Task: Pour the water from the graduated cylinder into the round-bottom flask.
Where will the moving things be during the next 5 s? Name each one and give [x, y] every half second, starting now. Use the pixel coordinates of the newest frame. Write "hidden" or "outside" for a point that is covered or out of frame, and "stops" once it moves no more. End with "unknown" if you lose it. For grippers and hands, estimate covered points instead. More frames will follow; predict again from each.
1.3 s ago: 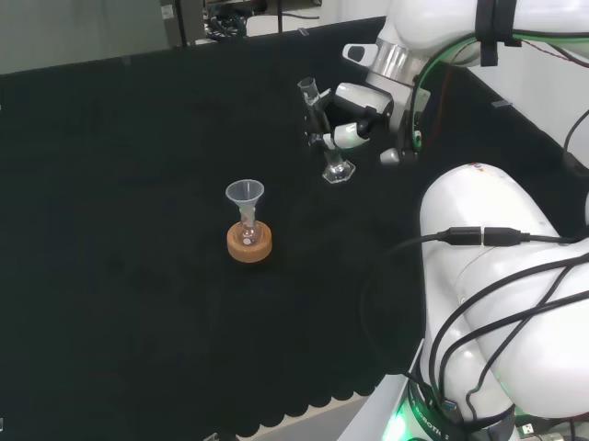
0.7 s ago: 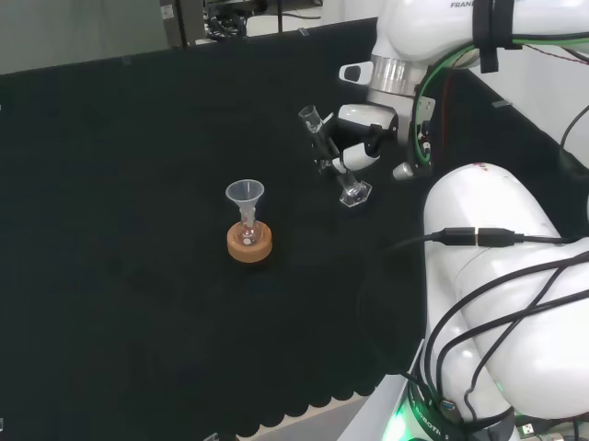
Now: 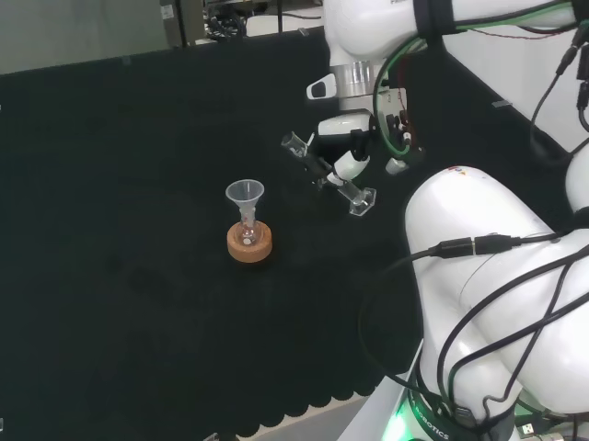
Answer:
clear glass graduated cylinder: [328, 173] [328, 179] [318, 185] [315, 188] [314, 188] [313, 187] [313, 185] [312, 183] stops
robot's hand: [319, 188] [324, 197] [316, 202] [311, 206] [313, 206] [310, 206] [309, 203] [304, 201] [315, 196] [314, 195] [310, 197]

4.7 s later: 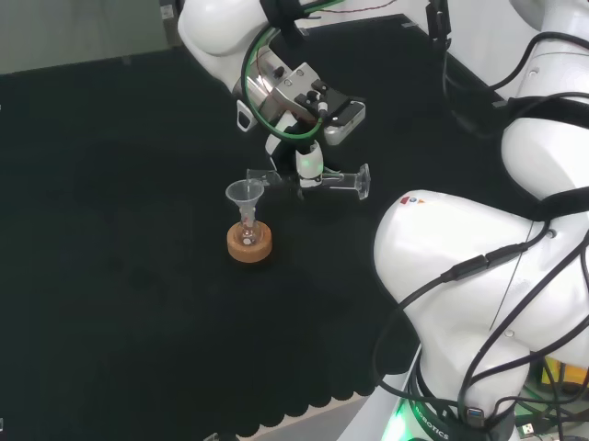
clear glass graduated cylinder: [307, 180] [309, 180] [312, 179] [314, 177] [312, 174] [315, 170] [319, 168] [316, 167] [313, 165] [308, 162] [306, 157]
robot's hand: [310, 197] [312, 197] [316, 196] [318, 194] [317, 191] [320, 187] [327, 184] [324, 183] [320, 181] [313, 180] [307, 173]

